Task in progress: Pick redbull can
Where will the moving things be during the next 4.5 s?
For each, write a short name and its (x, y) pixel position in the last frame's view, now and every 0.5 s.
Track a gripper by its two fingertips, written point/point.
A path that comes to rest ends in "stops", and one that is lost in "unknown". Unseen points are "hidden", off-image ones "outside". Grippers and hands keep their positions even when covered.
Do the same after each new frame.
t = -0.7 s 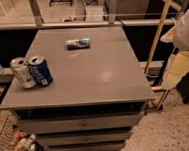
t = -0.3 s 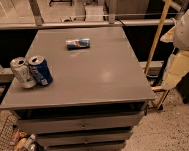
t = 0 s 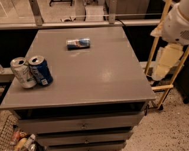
robot gripper: (156, 79)/(152, 35) (130, 61)/(125, 26) (115, 53)/(111, 21) (105, 50)/(103, 21) (95, 52)/(97, 24) (90, 53)/(93, 27) (84, 54)/(89, 30) (80, 54)/(85, 33) (79, 51)/(82, 37) (79, 49)/(81, 40)

